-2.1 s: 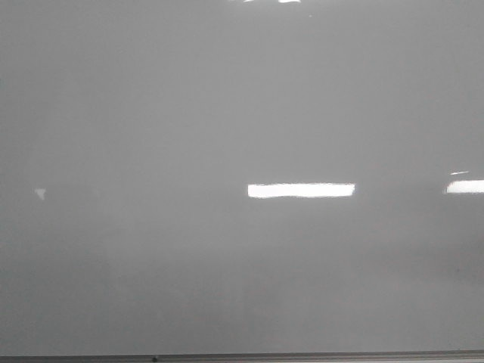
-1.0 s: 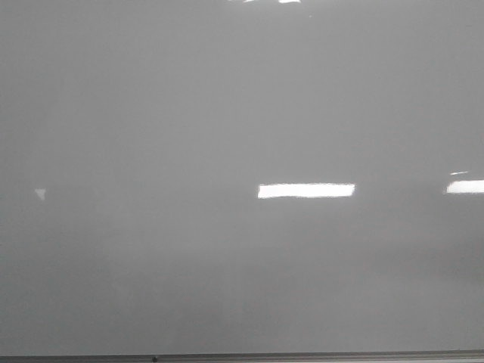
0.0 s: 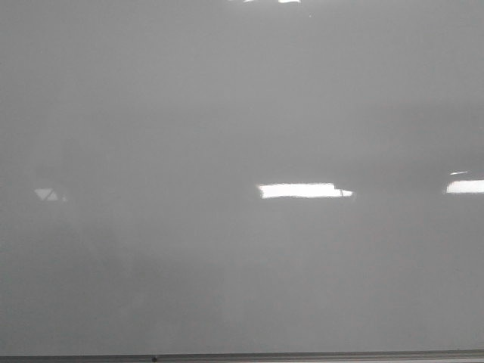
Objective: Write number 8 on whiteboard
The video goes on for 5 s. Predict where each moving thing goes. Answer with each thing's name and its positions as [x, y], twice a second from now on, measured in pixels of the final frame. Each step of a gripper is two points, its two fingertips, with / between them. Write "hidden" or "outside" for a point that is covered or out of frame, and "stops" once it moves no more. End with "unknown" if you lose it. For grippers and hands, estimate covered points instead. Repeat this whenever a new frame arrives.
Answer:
black-and-white marker with red attachment: hidden hidden hidden hidden hidden hidden hidden [132, 105] [192, 110] [200, 106] [209, 102]
robot's left gripper: outside outside outside outside outside outside outside [34, 142]/[35, 150] [132, 165]/[129, 182] [146, 157]/[143, 172] [160, 152]/[158, 168]
robot's right gripper: outside outside outside outside outside outside outside outside [319, 62]/[340, 47] [210, 110]/[241, 88] [214, 99]/[228, 89]

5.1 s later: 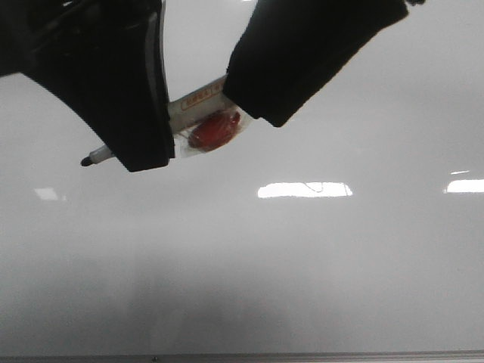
black-and-white marker with red attachment: [210, 101] [233, 124] [266, 64] [232, 65] [210, 91] [218, 148] [225, 193] [205, 145] [193, 81] [158, 54] [83, 59]
robot's left gripper: [162, 151]/[160, 167] [90, 100]/[99, 130] outside outside outside outside outside outside outside outside [29, 83]/[7, 144]
robot's right gripper: [214, 99]/[228, 89] [228, 118]/[241, 109] [289, 57]/[306, 57] [230, 59]/[247, 59] [221, 95]/[236, 93] [252, 152]/[267, 150] [225, 211]/[240, 205] [240, 148]/[256, 146] [202, 102]/[217, 100] [179, 53]/[185, 39] [80, 83]/[86, 63]

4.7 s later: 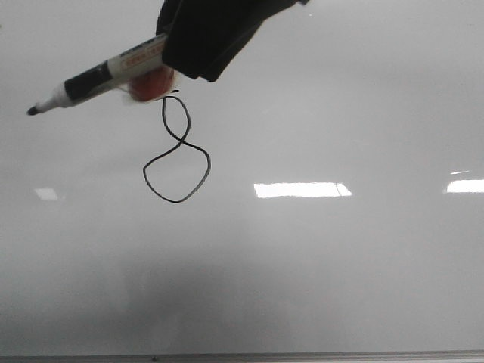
black-and-white marker with red attachment: [140, 61] [51, 58] [66, 62] [67, 104] hidden hidden hidden hidden hidden hidden hidden
robot's left gripper: outside [30, 93]/[16, 133] [27, 102]/[20, 122] [15, 151]/[20, 162] outside outside outside outside outside outside outside
robot's right gripper: [152, 68]/[156, 53] [62, 66]/[69, 47] [66, 71]/[75, 50] outside outside outside outside outside stops

